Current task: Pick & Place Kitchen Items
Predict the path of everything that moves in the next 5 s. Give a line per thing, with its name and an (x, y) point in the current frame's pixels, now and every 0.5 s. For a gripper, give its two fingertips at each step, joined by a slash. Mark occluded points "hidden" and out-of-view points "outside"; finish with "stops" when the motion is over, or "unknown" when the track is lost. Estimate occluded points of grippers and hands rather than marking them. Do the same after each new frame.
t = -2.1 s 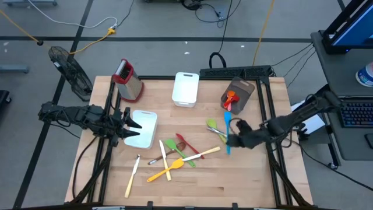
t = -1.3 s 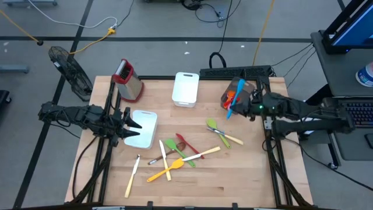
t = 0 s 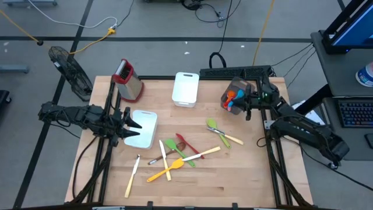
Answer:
robot's left gripper: (142, 128)/(140, 134) (142, 128)/(140, 134) (142, 128)/(140, 134) (142, 128)/(140, 134) (142, 128)/(140, 134) (142, 127)/(139, 132) (140, 124)/(137, 130) (141, 119)/(139, 124) (149, 123)/(148, 128) (151, 125)/(150, 129) (154, 132)/(154, 138)
robot's right gripper: (231, 101)/(231, 103) (233, 98)/(233, 100) (233, 99)/(233, 101) (233, 95)/(232, 100) (235, 89)/(233, 92) (234, 95)/(234, 95) (235, 101)/(235, 101) (224, 114)/(224, 114) (223, 124)/(223, 124) (223, 132)/(223, 132) (231, 129)/(231, 129)

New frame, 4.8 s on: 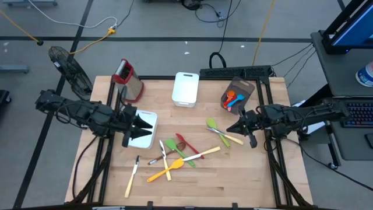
robot's left gripper: (153, 128)/(152, 133) (150, 145)/(152, 150) (140, 160)/(144, 163) (144, 158)/(147, 162) (154, 157)/(156, 162) (156, 176)/(159, 181) (158, 175)/(161, 180) (159, 172)/(162, 178) (158, 174)/(160, 180) (157, 175)/(159, 180) (157, 177)/(158, 178)
robot's right gripper: (227, 131)/(227, 131) (234, 128)/(234, 128) (238, 127)/(238, 127) stops

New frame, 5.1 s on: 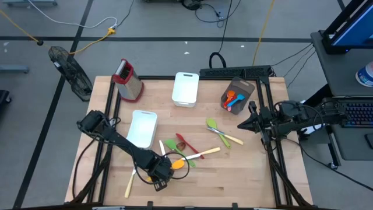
yellow plastic spatula: (167, 170) (167, 172) (174, 162) (189, 140) (195, 124) (198, 107) (200, 100) (200, 100) stops
robot's left gripper: (157, 177)/(158, 178) (158, 177)/(158, 179) (164, 171)/(164, 172) (183, 157)/(183, 158) (195, 136)/(196, 136) (199, 119)/(200, 119) (203, 110)/(203, 110) (203, 111)/(203, 112) (202, 115)/(202, 116) (202, 117)/(202, 118) (206, 119)/(205, 120)
robot's right gripper: (238, 127)/(238, 127) (238, 127)/(238, 127) (238, 127)/(238, 127) (238, 127)/(238, 127) (238, 127)/(238, 127) (226, 118)/(226, 118) (213, 110)/(213, 105) (210, 104)/(208, 96) (206, 104)/(202, 95) (204, 106)/(199, 96) (203, 109)/(197, 100)

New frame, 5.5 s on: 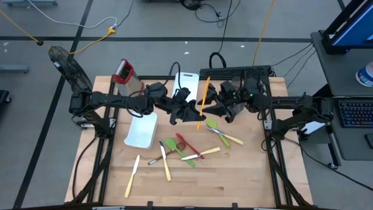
yellow plastic spatula: (203, 103) (204, 103) (205, 103) (204, 104) (203, 98) (205, 93) (214, 83) (223, 86) (229, 93) (234, 101) (236, 98)
robot's left gripper: (205, 118)/(204, 119) (205, 118)/(204, 119) (205, 118)/(204, 119) (206, 117)/(204, 120) (203, 119)/(201, 123) (200, 110)/(199, 115) (196, 90)/(196, 96) (193, 81)/(193, 86) (191, 76)/(191, 82) (190, 76)/(190, 82) (189, 79)/(189, 85)
robot's right gripper: (203, 109)/(199, 104) (203, 109)/(200, 105) (202, 108)/(202, 108) (200, 108)/(200, 108) (200, 102)/(200, 102) (203, 97)/(203, 97) (211, 85)/(211, 85) (221, 88)/(221, 88) (229, 92)/(229, 92) (232, 101)/(232, 101) (234, 97)/(234, 98)

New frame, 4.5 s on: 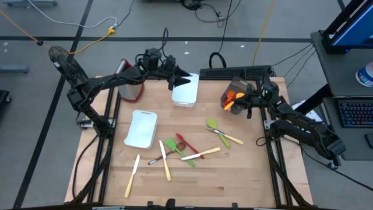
robot's left gripper: (190, 76)/(190, 82) (189, 79)/(189, 85) (189, 80)/(189, 86) (189, 80)/(189, 86) (189, 80)/(189, 86) (188, 82)/(188, 88) (191, 95)/(190, 101) (195, 110)/(197, 117) (187, 130)/(194, 133) (175, 133)/(184, 134) (178, 133)/(185, 137)
robot's right gripper: (232, 101)/(232, 101) (234, 97)/(234, 98) (233, 96)/(233, 97) (232, 96)/(232, 97) (232, 95)/(232, 98) (234, 91)/(233, 95) (237, 88)/(236, 90) (239, 91)/(239, 91) stops

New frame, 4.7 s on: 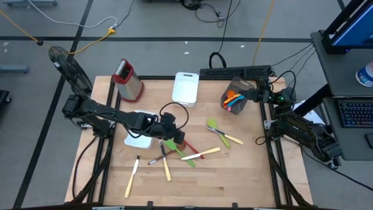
robot's left gripper: (176, 132)/(184, 135) (174, 131)/(182, 136) (174, 138)/(181, 144) (173, 138)/(179, 145) (170, 136)/(175, 143) (168, 138)/(174, 145) (168, 140)/(173, 147) (169, 141)/(172, 145) (166, 143)/(169, 147) (167, 144)/(169, 148) (168, 145)/(169, 148)

